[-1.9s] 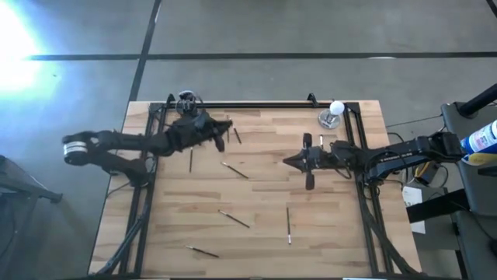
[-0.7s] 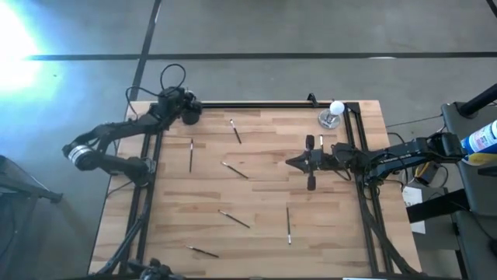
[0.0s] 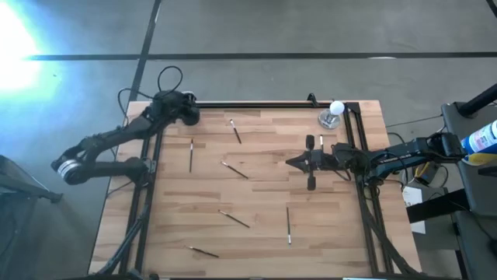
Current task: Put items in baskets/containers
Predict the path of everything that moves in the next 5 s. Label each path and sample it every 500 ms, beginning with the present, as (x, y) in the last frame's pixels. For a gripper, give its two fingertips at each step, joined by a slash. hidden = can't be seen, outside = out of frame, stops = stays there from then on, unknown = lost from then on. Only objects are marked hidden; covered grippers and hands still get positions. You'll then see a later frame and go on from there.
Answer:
thin black paintbrush: (234, 219) (234, 219) (234, 219) (234, 219) (234, 219) (241, 208) (250, 194) (259, 180) (259, 181) (257, 181) (262, 169)
robot's left gripper: (190, 101)/(193, 102) (218, 146)/(219, 148) (224, 189)/(225, 195) (221, 205)/(221, 213) (220, 206)/(220, 213) (224, 209)/(224, 209) (239, 195)/(239, 195) (244, 187)/(244, 187) (244, 187)/(244, 187) (241, 181)/(241, 182) (242, 168)/(243, 173)
robot's right gripper: (285, 162)/(285, 162) (285, 162)/(285, 162) (285, 162)/(285, 162) (286, 162)/(286, 162) (286, 162)/(286, 162) (286, 162)/(286, 162) (284, 181)/(283, 177) (273, 185)/(272, 177) (268, 181)/(267, 177) (270, 181)/(270, 180) (270, 174)/(270, 174)

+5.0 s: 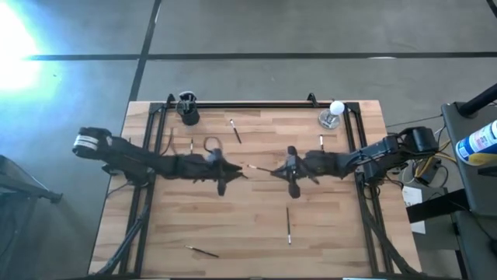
thin black paintbrush: (262, 169) (259, 163) (255, 157) (248, 148) (210, 117) (187, 99) (188, 101) stops
robot's left gripper: (242, 168)/(243, 173) (246, 154)/(246, 159) (251, 145)/(252, 152) (244, 138)/(244, 139) (196, 97)/(197, 97) (184, 93)/(185, 93) (186, 99)/(189, 100) (197, 100)/(200, 102) (228, 152)/(229, 156) (222, 160)/(223, 165) (221, 158)/(221, 163)
robot's right gripper: (270, 174)/(270, 174) (261, 161)/(261, 161) (257, 160)/(257, 160) (257, 161)/(257, 157) (259, 162)/(259, 160) (261, 163)/(261, 163) stops

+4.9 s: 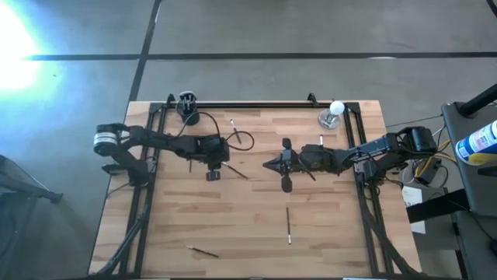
thin black paintbrush: (235, 170) (236, 166) (247, 161) (257, 159) (259, 160) (261, 161) (262, 161) (264, 161) (265, 160) (266, 154) (261, 152)
robot's left gripper: (221, 158)/(221, 163) (220, 163)/(220, 164) (231, 165)/(231, 165) (241, 167)/(241, 167) (244, 167)/(244, 167) (245, 167)/(245, 167) (246, 167)/(246, 167) (246, 167)/(246, 167) (248, 161)/(249, 162) (252, 148)/(252, 151) (257, 143)/(257, 146)
robot's right gripper: (263, 165)/(263, 165) (263, 166)/(263, 166) (268, 174)/(268, 173) (268, 166)/(269, 161) (269, 159)/(269, 154) (268, 161)/(268, 158) (269, 161)/(269, 159) (268, 163)/(267, 160) (270, 162)/(270, 162) (267, 159)/(267, 159) (258, 155)/(258, 155)

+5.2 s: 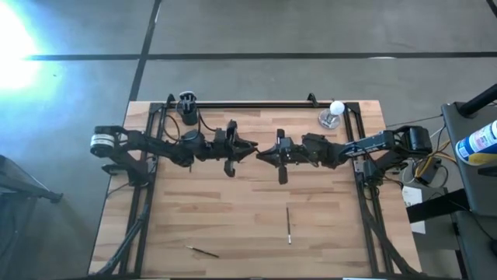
thin black paintbrush: (259, 152) (228, 123) (204, 106) (190, 103) stops
thin black paintbrush: (203, 251) (203, 251) (203, 251) (203, 251) (203, 251) (203, 251) (203, 251) (203, 251) (203, 251) (203, 251) (215, 231)
robot's left gripper: (257, 143)/(257, 147) (245, 127)/(245, 127) (191, 89)/(192, 89) (184, 94)/(185, 94) (186, 103)/(190, 105) (207, 149)/(209, 152) (209, 206)/(209, 206) (198, 227)/(199, 231) (188, 243)/(188, 250) (187, 244)/(187, 247) (198, 235)/(198, 235)

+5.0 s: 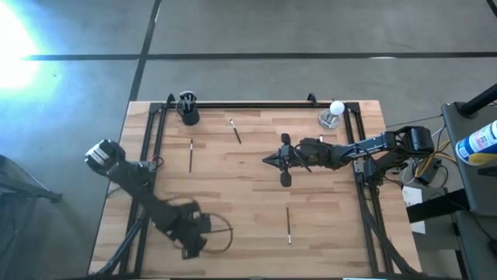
thin black paintbrush: (215, 231) (233, 211) (252, 191) (257, 188) (263, 180) (260, 163) (257, 156) (255, 156) (249, 150) (217, 118) (189, 101)
robot's left gripper: (198, 235)/(198, 235) (229, 210)/(229, 210) (243, 198)/(243, 198) (243, 198)/(243, 198) (240, 185)/(241, 186) (241, 155)/(242, 158) (250, 146)/(251, 150) (251, 149)/(251, 154) (255, 147)/(255, 148) (215, 103)/(216, 103) (188, 87)/(189, 87)
robot's right gripper: (263, 161)/(263, 161) (274, 178)/(274, 175) (269, 185)/(268, 180) (263, 186)/(262, 183) (270, 178)/(269, 178) (264, 165)/(264, 165) (254, 159)/(254, 159) stops

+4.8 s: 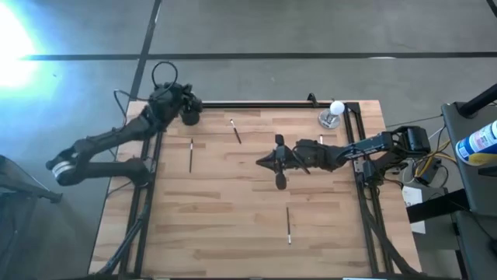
thin black paintbrush: (322, 148) (322, 148) (322, 148) (322, 148) (322, 148) (322, 148) (320, 151) (311, 154) (300, 155) (298, 159) (298, 161)
robot's left gripper: (190, 86)/(191, 86) (191, 94)/(191, 94) (199, 98)/(204, 100) (225, 133)/(226, 135) (227, 139)/(228, 140) (229, 141)/(230, 142) (229, 141)/(230, 142) (245, 152)/(245, 154) (277, 155)/(277, 160) (291, 154)/(291, 160) (295, 154)/(295, 161)
robot's right gripper: (256, 162)/(256, 162) (257, 162)/(257, 162) (262, 158)/(262, 158) (299, 142)/(299, 142) (322, 136)/(322, 136) (319, 137)/(323, 136) (319, 137)/(319, 137) (300, 141)/(300, 141) (296, 144)/(296, 144) (298, 151)/(298, 151) (298, 154)/(298, 154)

